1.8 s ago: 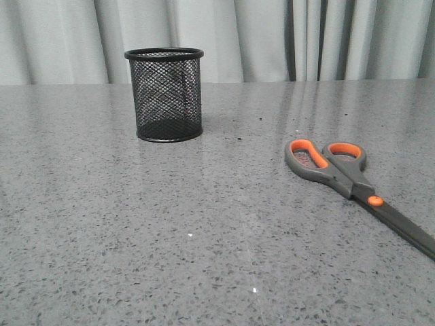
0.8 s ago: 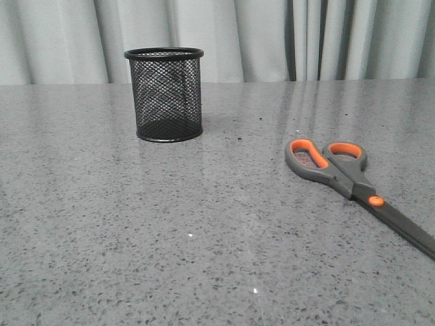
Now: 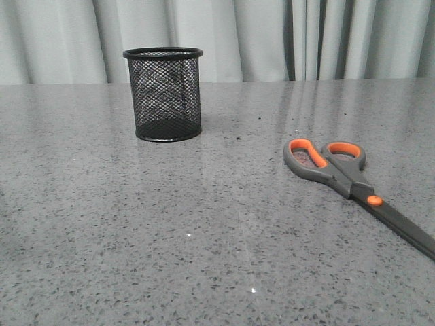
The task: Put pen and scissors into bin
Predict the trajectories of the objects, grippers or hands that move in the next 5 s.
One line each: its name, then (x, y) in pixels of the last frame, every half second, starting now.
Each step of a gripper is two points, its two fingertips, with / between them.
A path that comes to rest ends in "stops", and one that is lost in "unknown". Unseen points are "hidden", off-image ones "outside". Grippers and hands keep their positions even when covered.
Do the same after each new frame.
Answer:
pink pen: hidden hidden hidden hidden (5, 133) hidden hidden (168, 39) (171, 80) (165, 81) (163, 81)
left gripper: outside outside outside outside outside outside outside (161, 13)/(179, 12) (158, 16)/(188, 11) outside outside
right gripper: outside outside outside outside outside outside outside outside outside (386, 86)/(431, 92) (353, 123)/(405, 120)

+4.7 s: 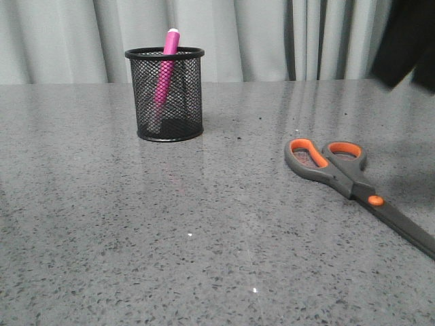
grey and orange scissors: (355, 185) (355, 185) (355, 185) (322, 144) (236, 37) (175, 11) (154, 35) (156, 52) (151, 54) (147, 56) (147, 56)
right gripper: (386, 86)/(431, 92) (333, 146)/(390, 138) (317, 188)/(378, 174) (322, 206)/(383, 192) outside outside (141, 37)/(158, 34) (144, 35)/(162, 33) (142, 23)/(167, 21) (141, 15)/(170, 14) outside

